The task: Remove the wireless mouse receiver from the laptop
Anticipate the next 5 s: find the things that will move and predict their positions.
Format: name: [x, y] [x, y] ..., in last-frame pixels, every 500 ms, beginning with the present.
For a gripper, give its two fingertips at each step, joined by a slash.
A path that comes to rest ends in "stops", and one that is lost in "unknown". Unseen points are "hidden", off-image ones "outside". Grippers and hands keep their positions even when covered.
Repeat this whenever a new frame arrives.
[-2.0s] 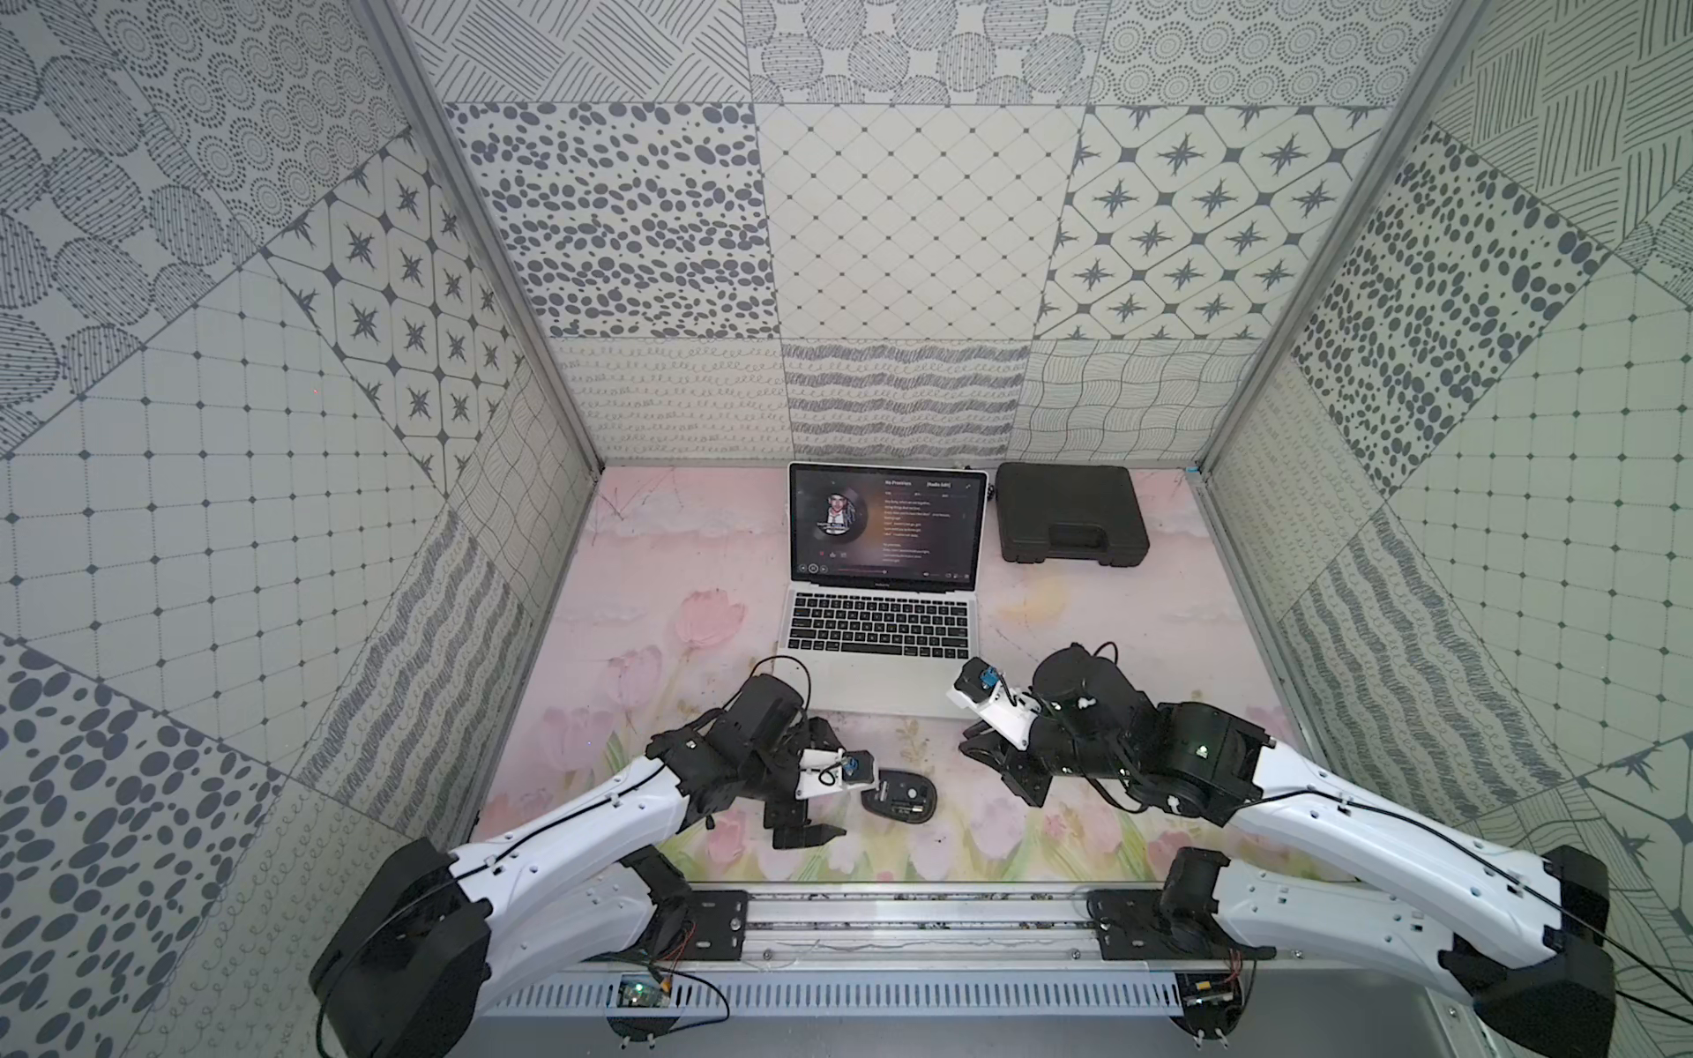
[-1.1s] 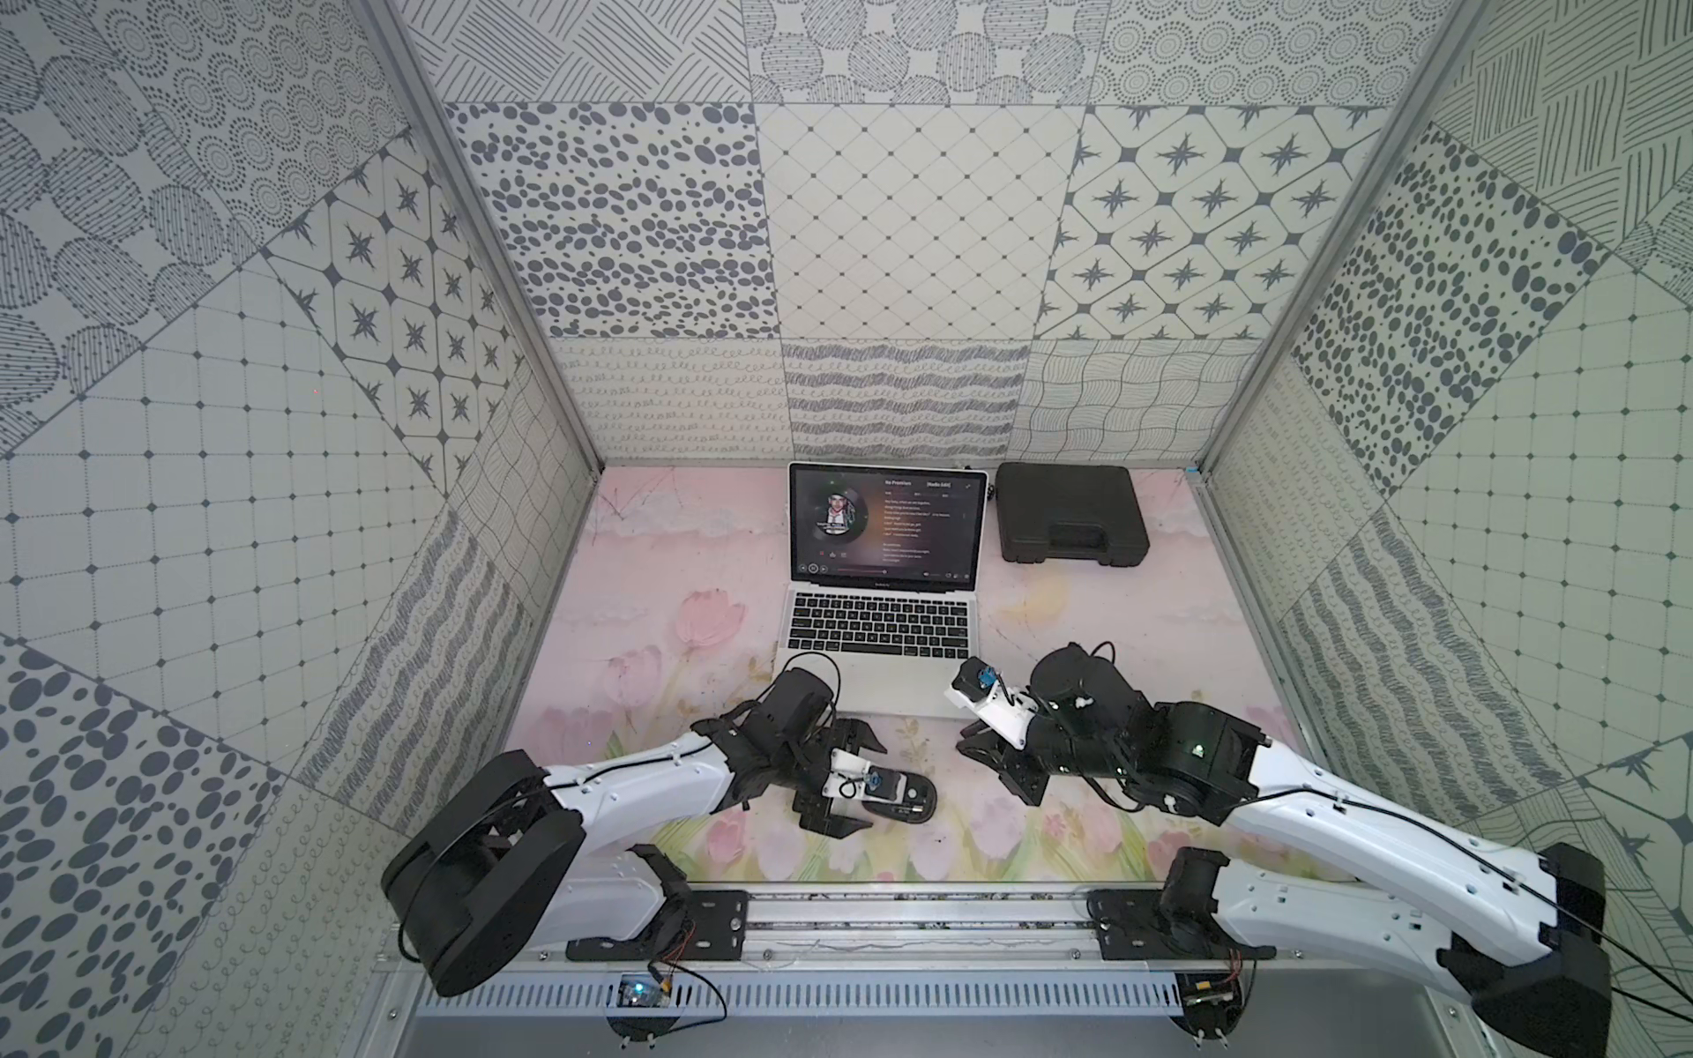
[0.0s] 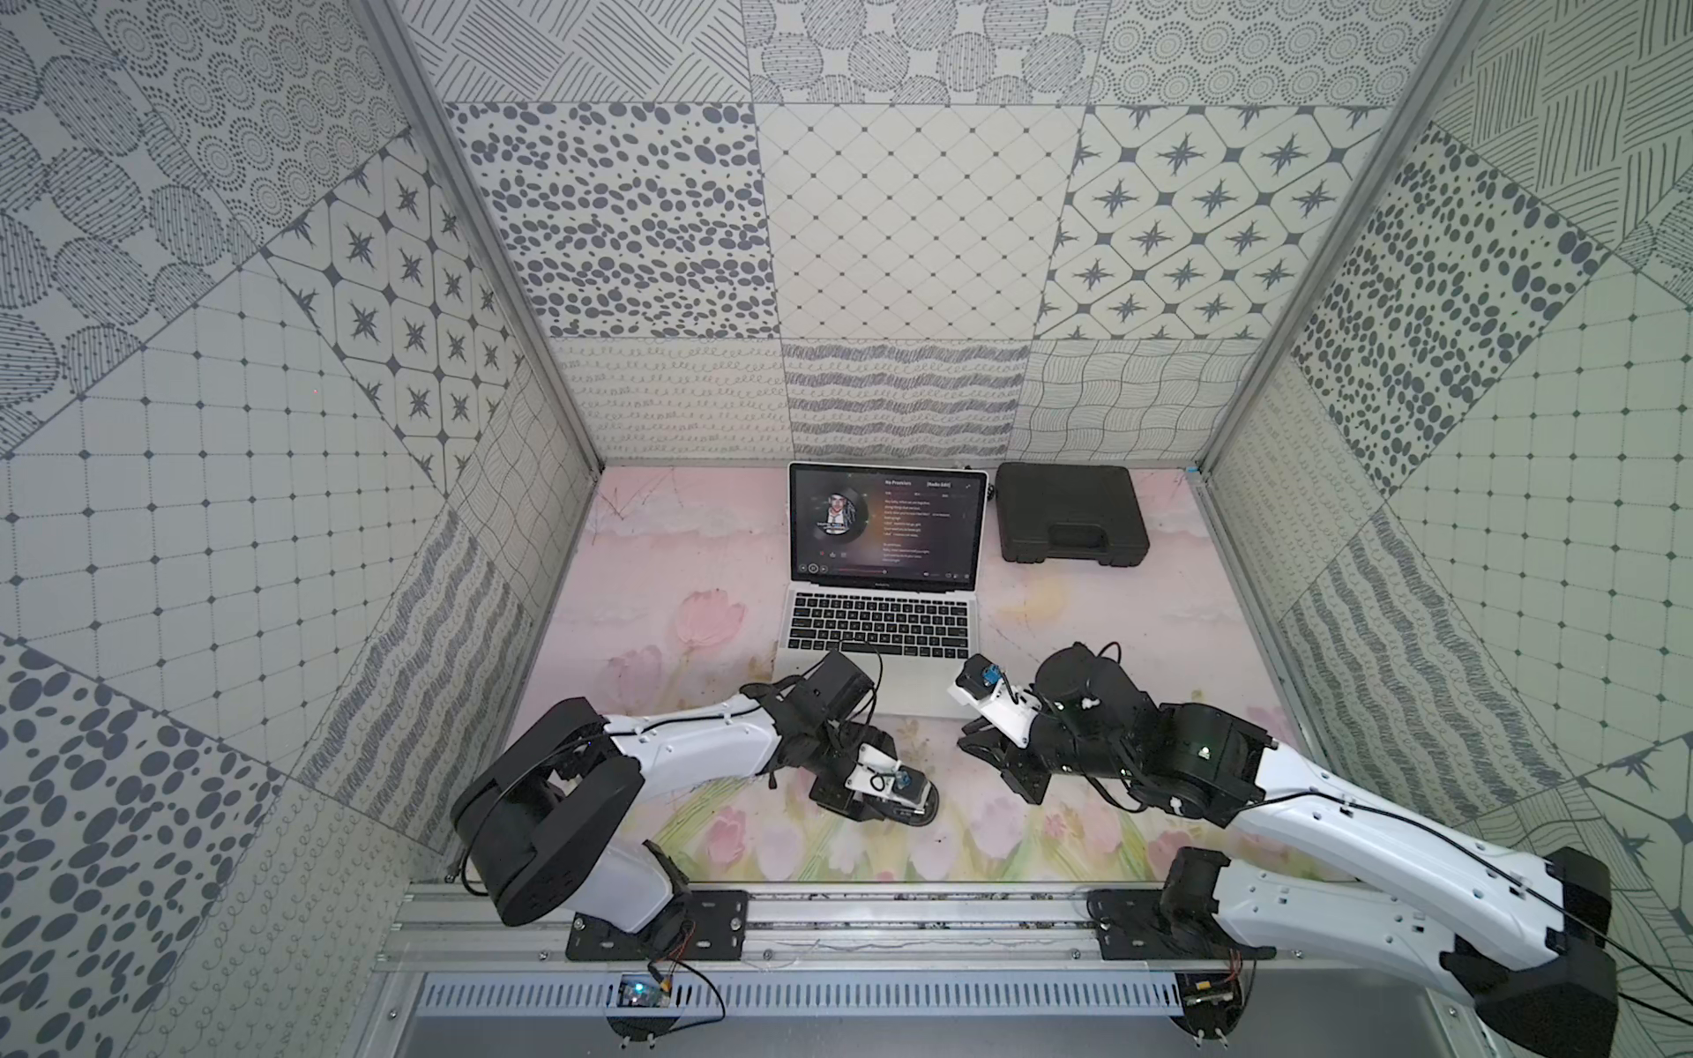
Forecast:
black wireless mouse: [899, 796] [913, 770] [897, 772] [895, 760] [913, 773] [917, 773] [923, 767] [926, 770] [926, 786] [949, 821] [955, 823]
robot's left gripper: [899, 769]/[883, 811] [903, 740]/[894, 784] [887, 742]/[881, 786] [879, 740]/[878, 783] [900, 749]/[907, 793] [901, 757]/[911, 799] [911, 752]/[923, 793] [914, 757]/[926, 797] [912, 773]/[924, 814] [935, 800]/[942, 845] [939, 801]/[947, 845]
robot's right gripper: [960, 745]/[965, 735] [968, 738]/[973, 727] [965, 754]/[970, 744] [953, 735]/[961, 731] [958, 743]/[964, 748] [973, 772]/[977, 782] [966, 756]/[969, 766] [969, 755]/[971, 765] [972, 763]/[976, 773] [975, 772]/[979, 782] [982, 796]/[987, 806]

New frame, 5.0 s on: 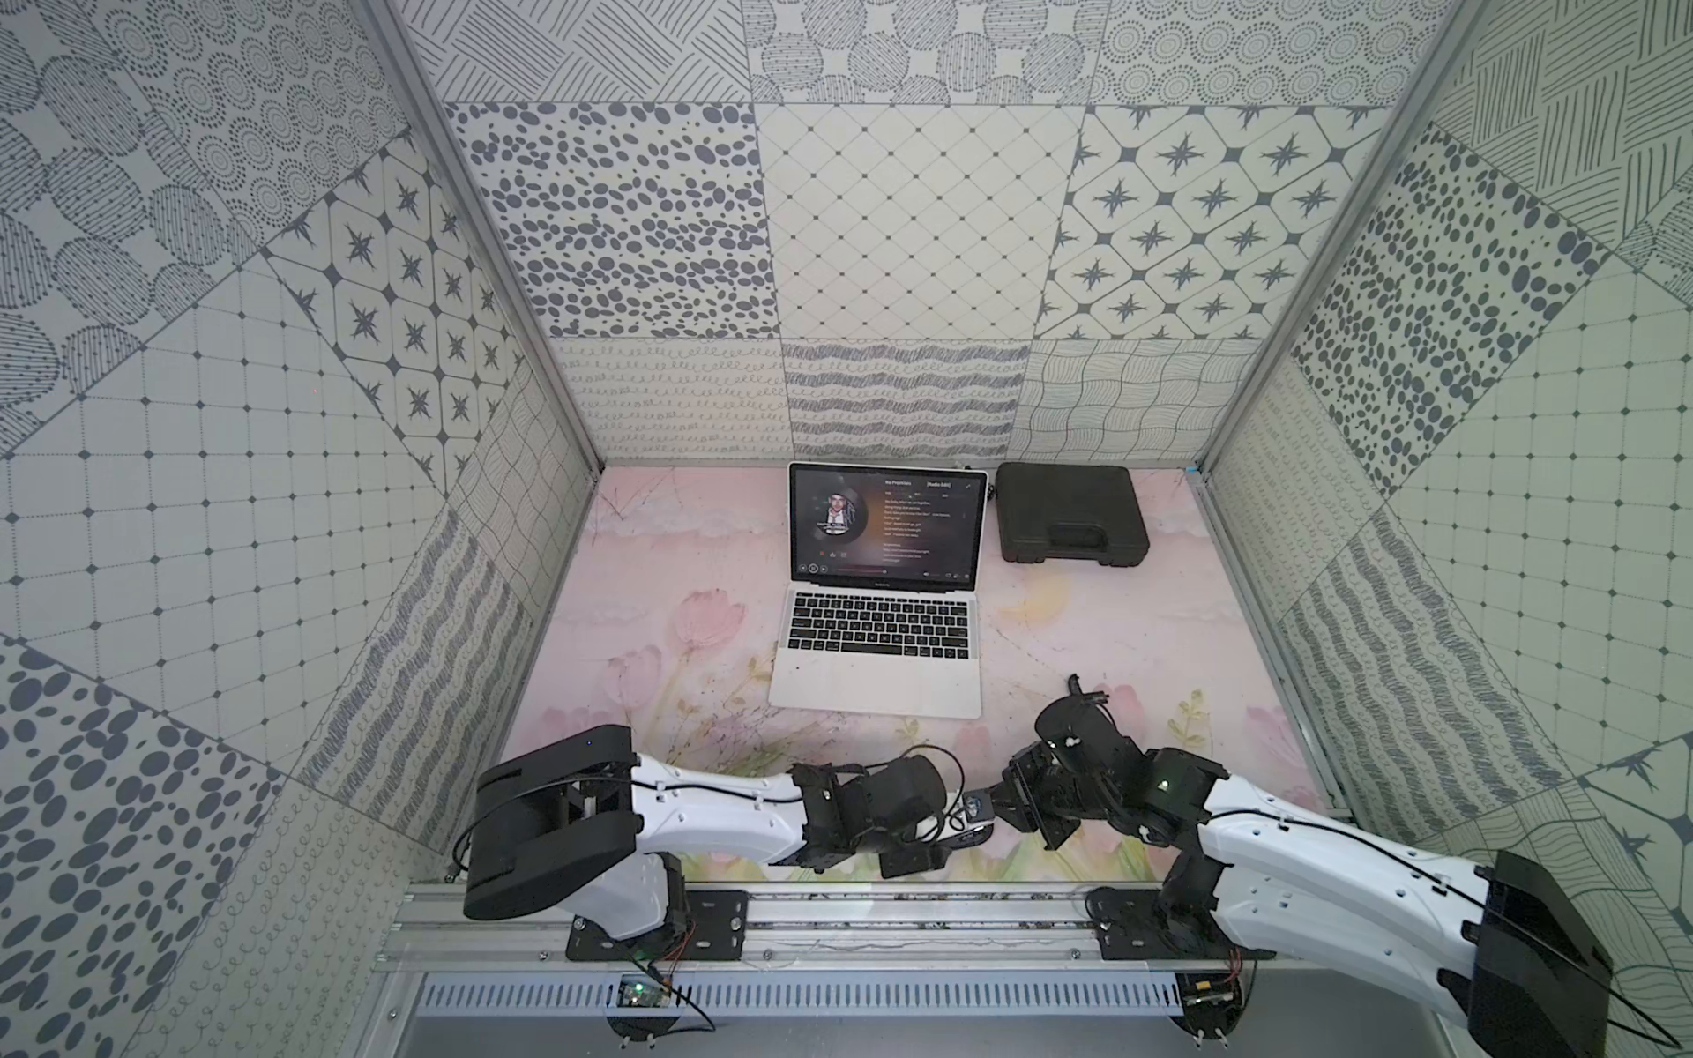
robot's right gripper: [982, 796]/[987, 806] [985, 803]/[989, 814] [984, 803]/[989, 814] [982, 795]/[986, 806] [981, 786]/[985, 797] [976, 781]/[979, 792] [980, 784]/[983, 795] [979, 785]/[982, 796] [980, 787]/[983, 798] [976, 784]/[979, 794] [963, 766]/[977, 809]

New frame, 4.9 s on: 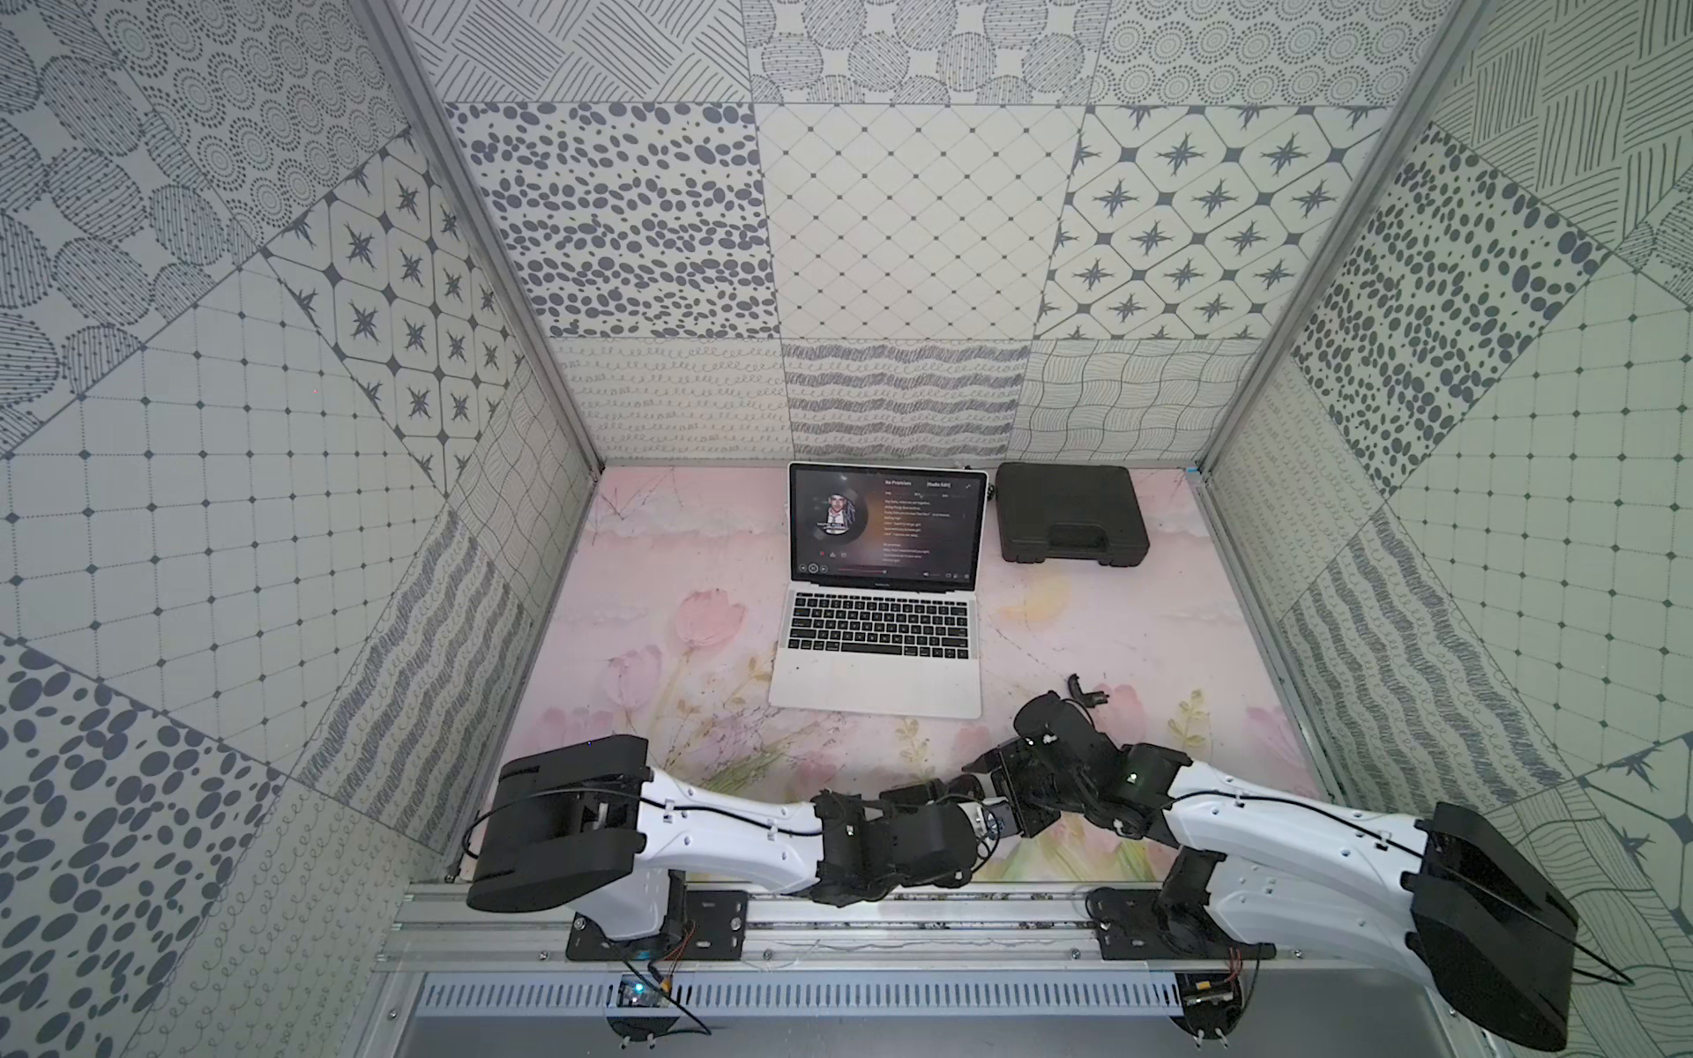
robot's left gripper: [948, 788]/[958, 830] [934, 782]/[947, 822] [915, 764]/[929, 801] [920, 767]/[930, 802] [914, 738]/[935, 808] [855, 690]/[905, 739] [858, 713]/[906, 738] [859, 719]/[906, 739] [860, 717]/[906, 736] [889, 668]/[918, 685] [917, 639]/[924, 653]
robot's right gripper: [965, 769]/[977, 806] [982, 748]/[998, 804] [1008, 671]/[1063, 707] [1045, 684]/[1114, 691] [1048, 680]/[1115, 682] [1055, 690]/[1093, 686] [1064, 692]/[1088, 688] [1074, 684]/[1078, 684] [1039, 648]/[1042, 648] [976, 595]/[976, 596] [977, 571]/[976, 572]

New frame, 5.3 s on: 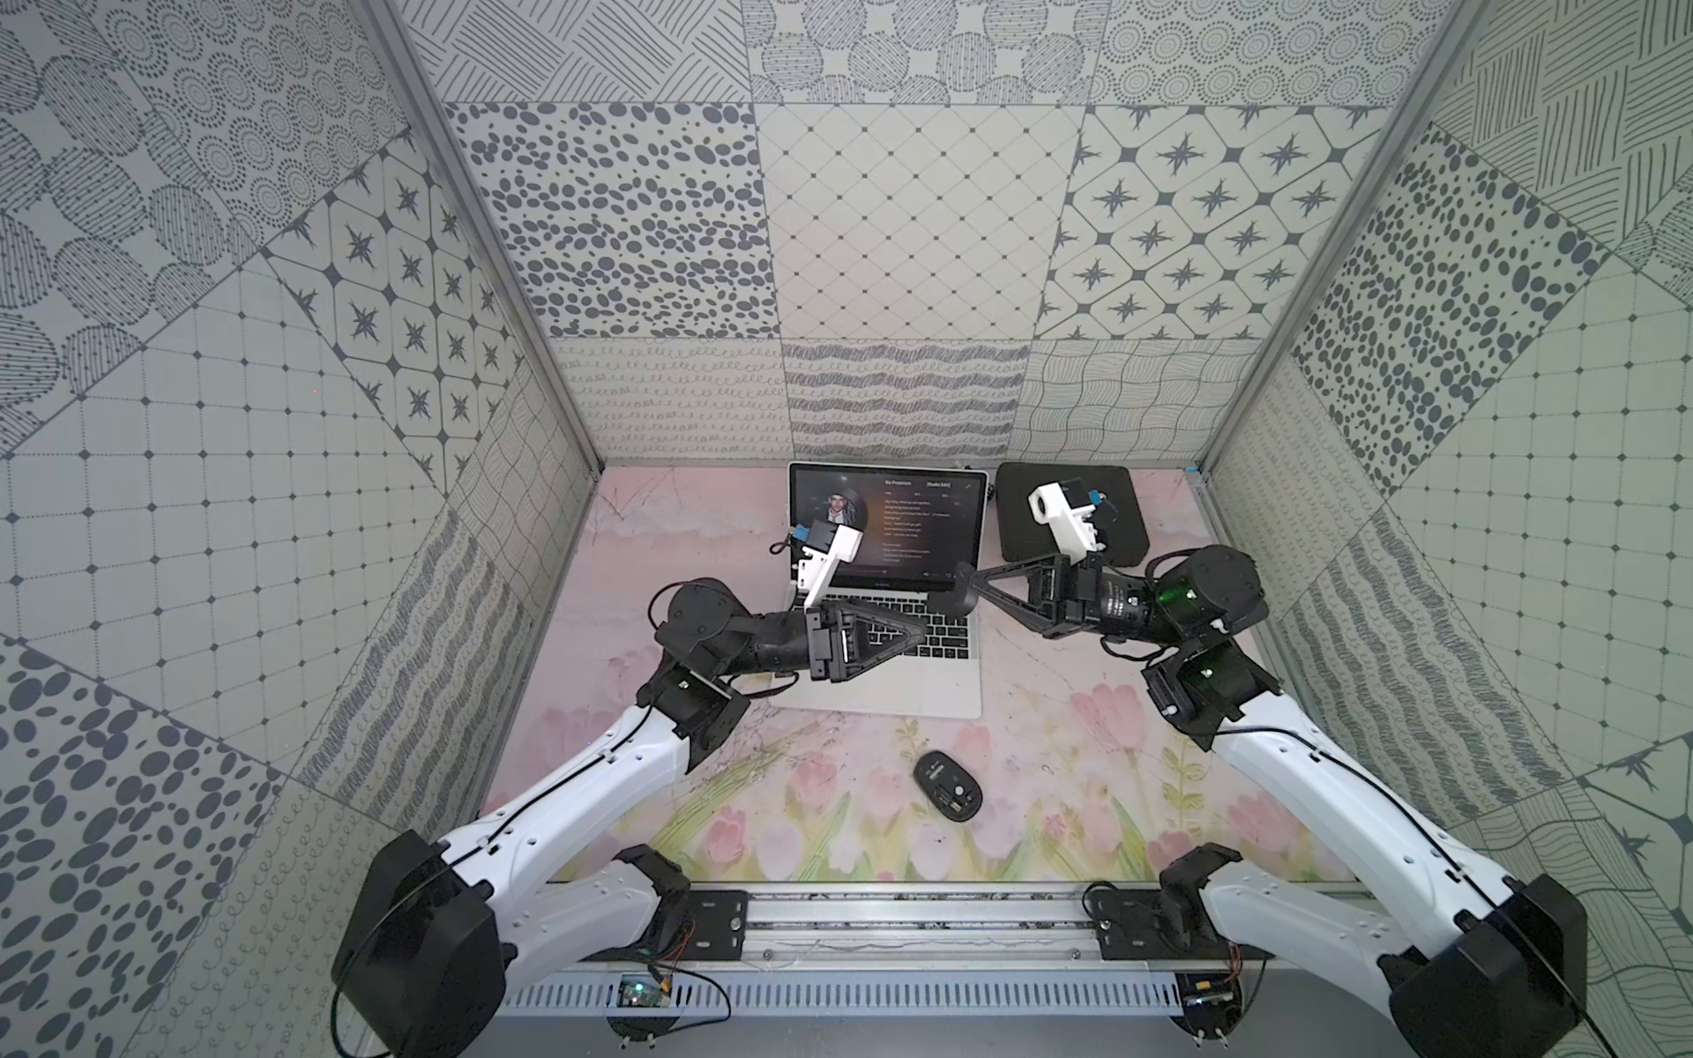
black mouse battery cover: [958, 590] [947, 600] [941, 602] [935, 604] [928, 606] [929, 624] [930, 642] [931, 656] [931, 657] [934, 664] [939, 672]
robot's left gripper: [922, 630]/[920, 642] [921, 629]/[916, 636] [919, 632]/[918, 634] [918, 635]/[918, 636] [909, 629]/[909, 629] [904, 662]/[904, 662] [909, 668]/[909, 668] [908, 669]/[908, 669] [908, 670]/[909, 669] [910, 675]/[910, 675] [914, 687]/[914, 687]
robot's right gripper: [972, 580]/[970, 581] [957, 592]/[956, 593] [953, 593]/[951, 594] [949, 594]/[941, 606] [959, 697]/[986, 647] [982, 625]/[1003, 610] [940, 645]/[939, 648] [949, 647]/[960, 648] [936, 661]/[949, 657] [955, 723]/[978, 654] [939, 717]/[961, 639]

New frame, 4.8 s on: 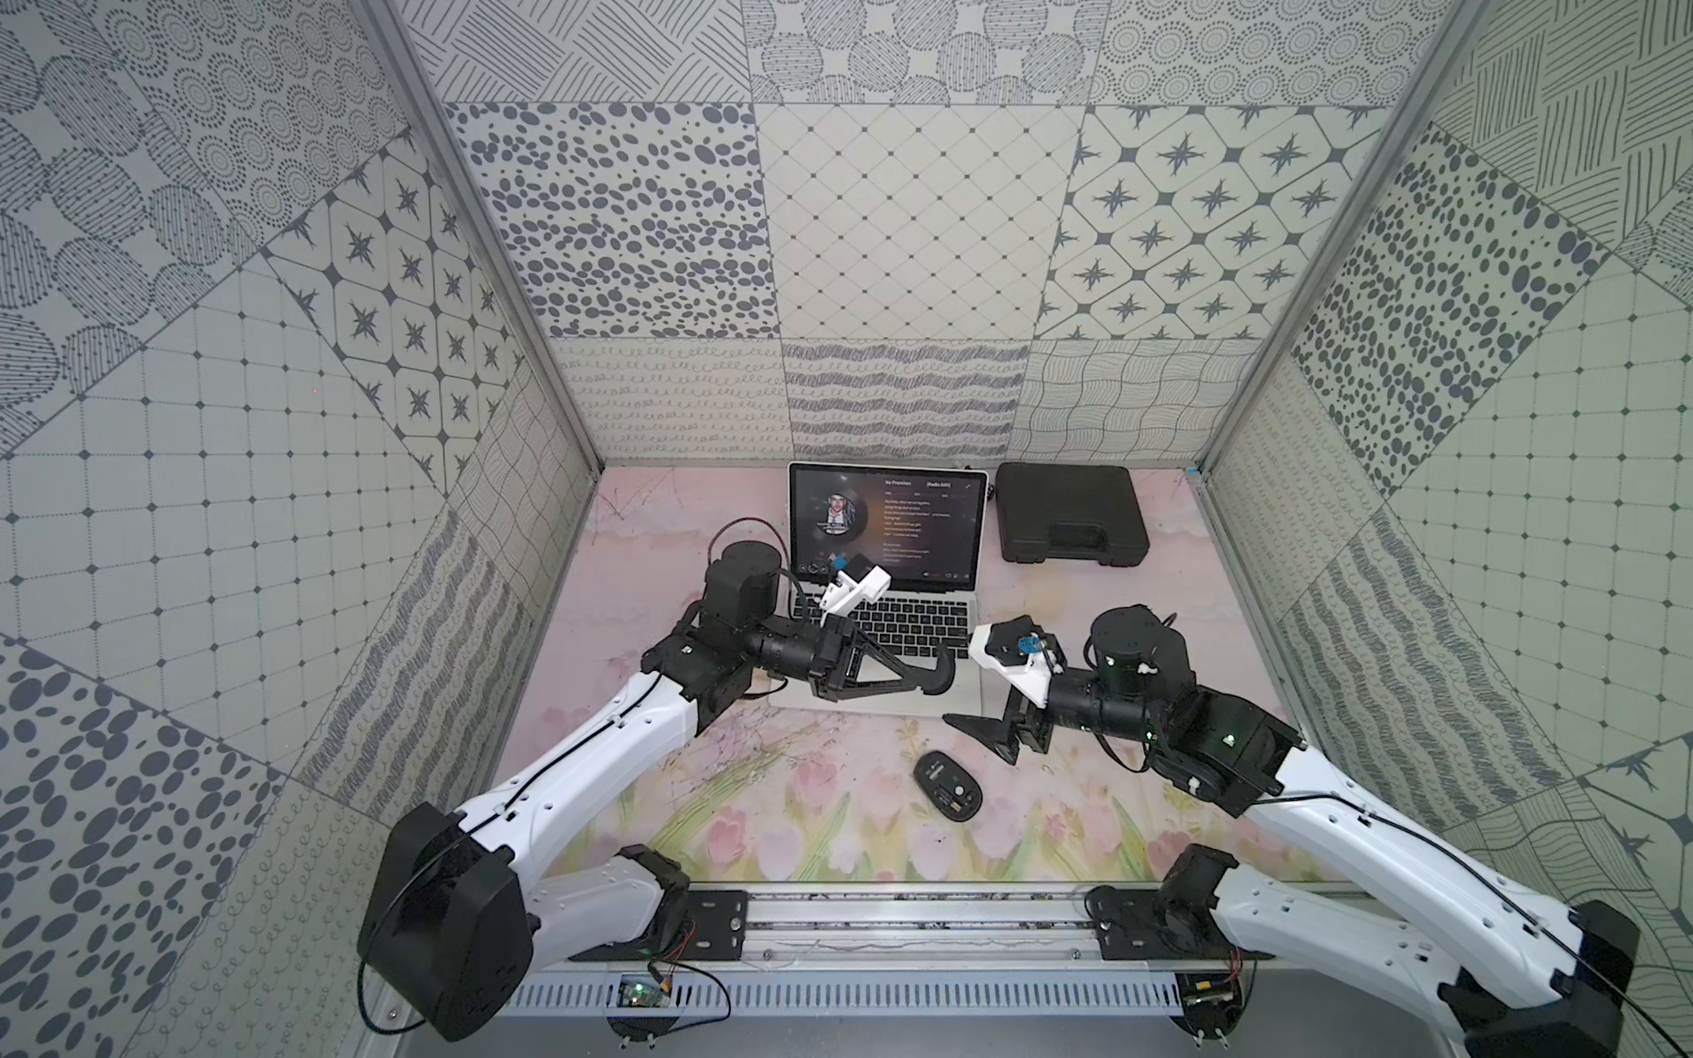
black mouse battery cover: [939, 672] [939, 672] [936, 664] [934, 659] [955, 658] [994, 677] [1008, 709] stops
robot's left gripper: [912, 683]/[913, 683] [914, 684]/[914, 684] [914, 673]/[914, 673] [915, 670]/[915, 670] [910, 677]/[915, 673] [901, 727]/[917, 773] [935, 746]/[926, 819] [946, 757]/[920, 824] [957, 739]/[931, 805] [962, 735]/[932, 797] [955, 757]/[932, 800]
robot's right gripper: [945, 719]/[968, 642] [942, 710]/[966, 638] [950, 657]/[953, 649] [940, 655]/[940, 653] [939, 649]/[939, 648] [1005, 688]/[1006, 688] [1014, 701]/[1016, 702] stops

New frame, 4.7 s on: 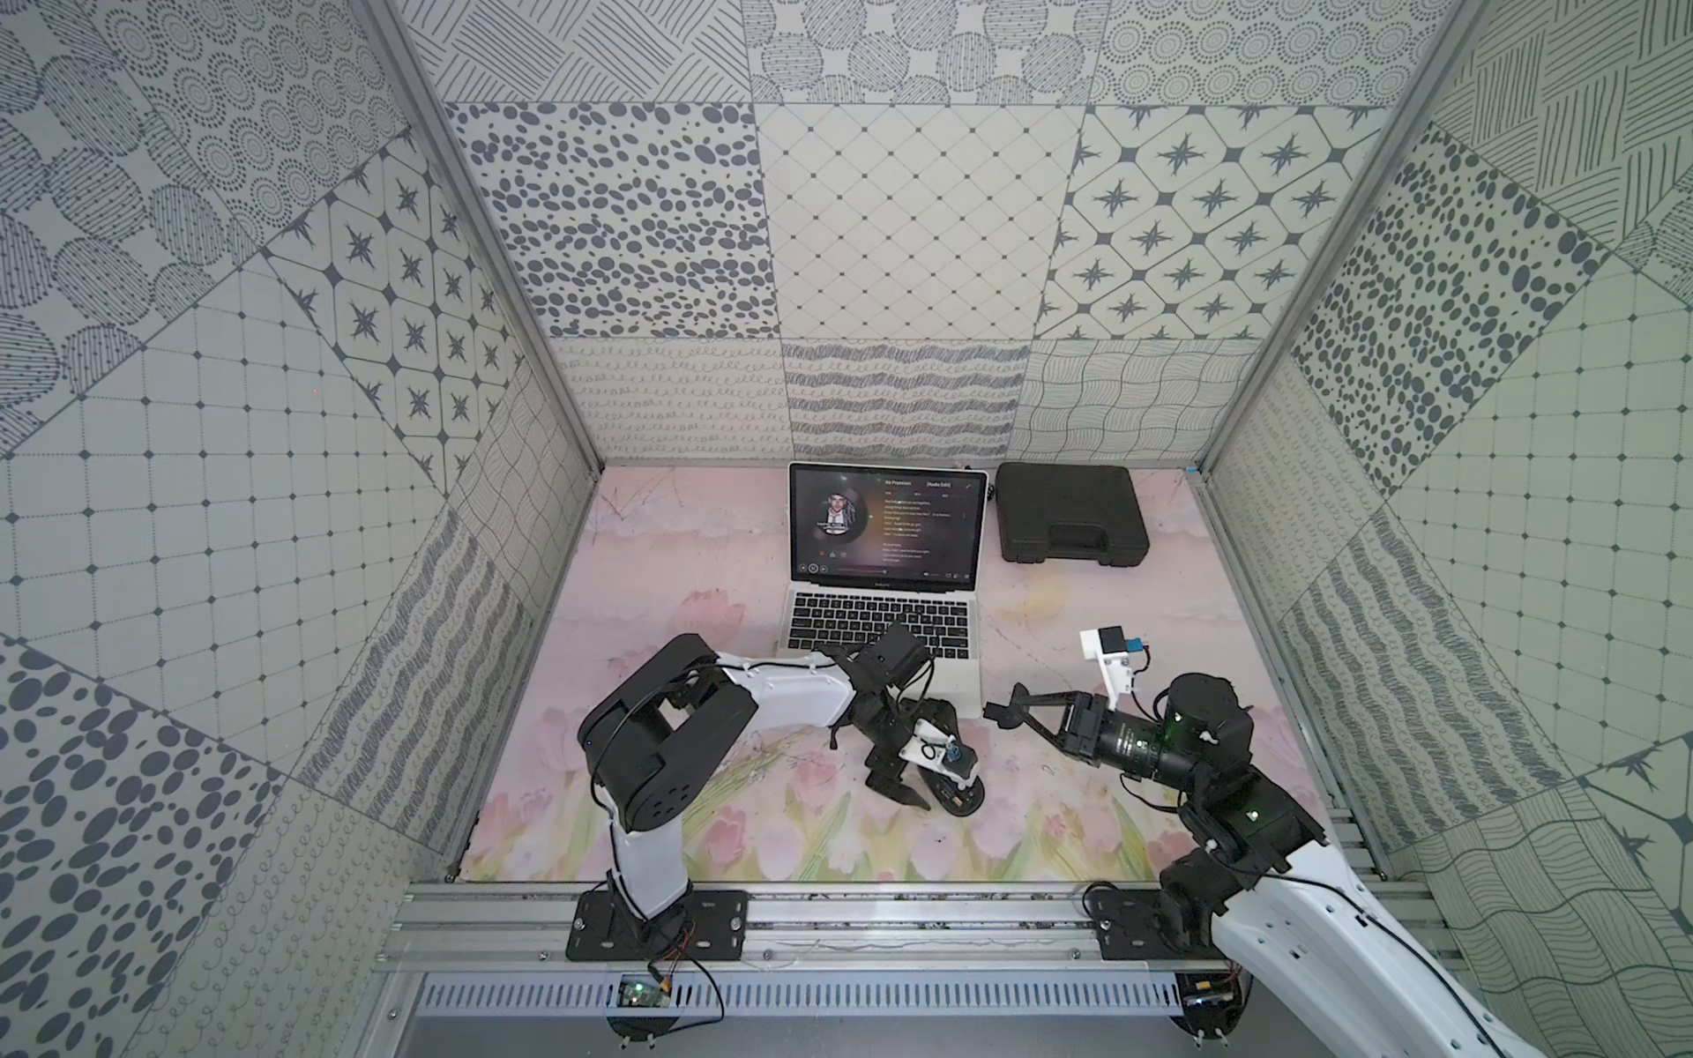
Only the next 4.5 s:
black wireless mouse: [950, 783] [952, 779] [940, 756] [922, 723] [913, 707] stops
black mouse battery cover: [1008, 709] [1014, 701] [999, 705] [974, 714] [958, 717] [952, 713] [951, 709] [955, 704] [946, 705] [935, 706]
robot's left gripper: [959, 744]/[928, 802] [951, 760]/[935, 793] [951, 721]/[942, 762] [905, 699]/[906, 742] [898, 690]/[901, 736] stops
robot's right gripper: [1011, 703]/[1012, 705] [1012, 703]/[1013, 704] [1017, 668]/[1018, 670] [997, 673]/[997, 674] [961, 711]/[961, 711] [954, 707]/[954, 707] [953, 707]/[952, 708] [956, 701]/[955, 702] [940, 700]/[940, 702] [936, 701]/[936, 702]

